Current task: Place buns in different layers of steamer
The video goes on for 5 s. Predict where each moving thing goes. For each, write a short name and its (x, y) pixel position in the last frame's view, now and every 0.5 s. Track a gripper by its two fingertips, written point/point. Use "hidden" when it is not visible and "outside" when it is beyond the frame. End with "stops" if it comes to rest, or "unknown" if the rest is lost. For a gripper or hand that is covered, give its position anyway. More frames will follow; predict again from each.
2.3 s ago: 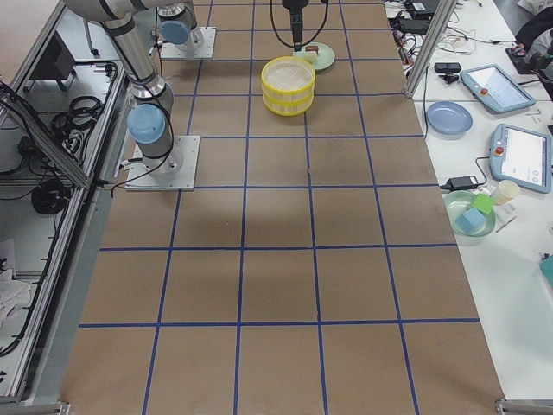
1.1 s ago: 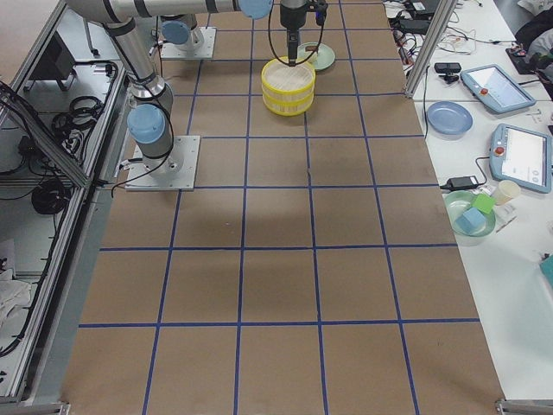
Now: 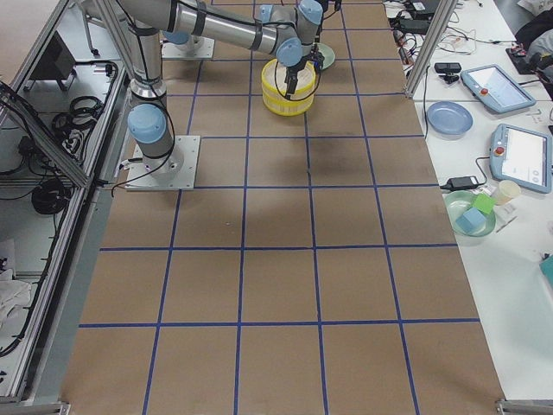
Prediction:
yellow steamer layer: (288, 80) (289, 80) (290, 83) (293, 92) (295, 100) (297, 107) (298, 107) (298, 107) (298, 102) (298, 92) (294, 85)
robot's left gripper: (320, 35)/(318, 44) (317, 49)/(315, 57) (314, 53)/(312, 61) (314, 56)/(314, 58) (320, 47)/(320, 48) (315, 56)/(315, 57) (300, 73)/(300, 74) (295, 71)/(297, 76) (294, 65)/(297, 74) (303, 54)/(306, 63) (313, 39)/(312, 50)
robot's right gripper: (287, 85)/(287, 99) (287, 93)/(287, 101) (291, 96)/(291, 97) (299, 105)/(300, 106) (303, 120)/(304, 121) (303, 121)/(304, 122) (303, 121)/(304, 122) (303, 121)/(304, 122) (303, 120)/(304, 121) (301, 111)/(301, 113) (292, 93)/(292, 95)

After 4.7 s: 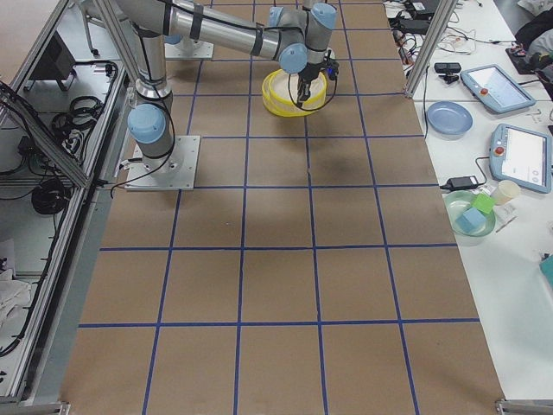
yellow steamer layer: (298, 89) (292, 82) (286, 76) stops
robot's left gripper: (308, 47)/(310, 56) (313, 38)/(311, 49) (315, 38)/(309, 48) (316, 45)/(310, 54) (315, 51)/(312, 55) (315, 48)/(315, 50) (315, 43)/(315, 44) (315, 40)/(315, 41) (313, 43)/(313, 44) (300, 59)/(300, 60) (292, 62)/(294, 67)
robot's right gripper: (299, 105)/(299, 106) (290, 91)/(290, 93) (288, 93)/(288, 94) (290, 94)/(290, 95) (290, 95)/(290, 96) (290, 95)/(290, 97) (289, 96)/(289, 97) (291, 91)/(292, 97) (292, 52)/(294, 66) (293, 39)/(295, 54) (299, 42)/(300, 59)

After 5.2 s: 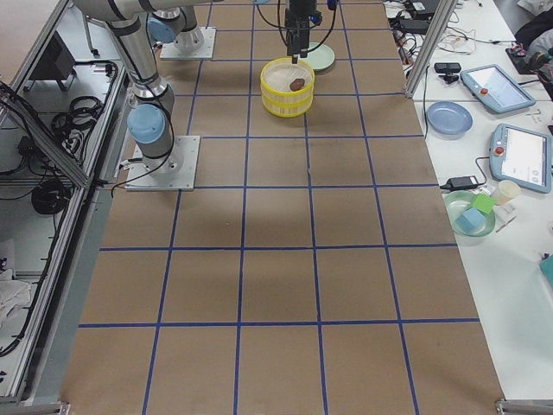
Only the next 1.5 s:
robot's left gripper: (291, 58)/(295, 65) (302, 31)/(302, 40) outside/(301, 5) outside
robot's right gripper: (303, 41)/(304, 58) (315, 39)/(317, 56) stops

